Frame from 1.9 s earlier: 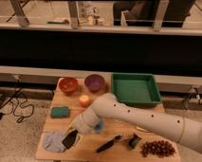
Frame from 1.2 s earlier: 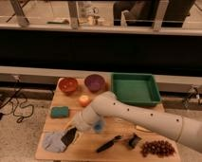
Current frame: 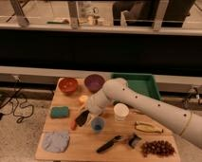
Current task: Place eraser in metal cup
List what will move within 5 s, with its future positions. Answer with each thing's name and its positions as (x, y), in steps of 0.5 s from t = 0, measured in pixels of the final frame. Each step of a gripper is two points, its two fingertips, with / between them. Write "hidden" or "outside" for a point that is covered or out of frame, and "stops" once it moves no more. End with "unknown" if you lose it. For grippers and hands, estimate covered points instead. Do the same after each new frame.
black eraser: (82, 118) (82, 118) (85, 115) (87, 113) (90, 110) (90, 109) (90, 108) (92, 106) (94, 106) stops
robot's right gripper: (81, 117)/(80, 115) (81, 117)/(80, 115) (80, 112)/(79, 111) (82, 108)/(81, 107) (88, 108)/(88, 106) (88, 107)/(87, 105) (89, 106)/(89, 104) (91, 103)/(91, 102) (93, 103)/(92, 102) stops

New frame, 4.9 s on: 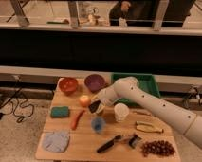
robot's right gripper: (94, 104)/(93, 103) (94, 104)/(93, 103) (94, 104)/(93, 103) (94, 104)/(93, 103) (94, 104)/(93, 103) (93, 105)/(92, 104) (91, 107)/(90, 105) (92, 104)/(92, 103) (92, 104)/(92, 103) (93, 107)/(90, 101) (97, 113)/(88, 95)

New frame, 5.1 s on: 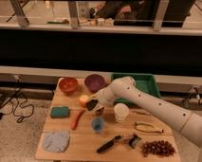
robot's right gripper: (97, 113)/(88, 94) (97, 113)/(88, 94) (97, 113)/(88, 94) (97, 113)/(88, 94) (97, 113)/(88, 94) (97, 113)/(88, 94) (97, 113)/(88, 94) (97, 113)/(88, 94) (97, 113)/(88, 94) (97, 112)/(88, 93) (98, 109)/(90, 89)

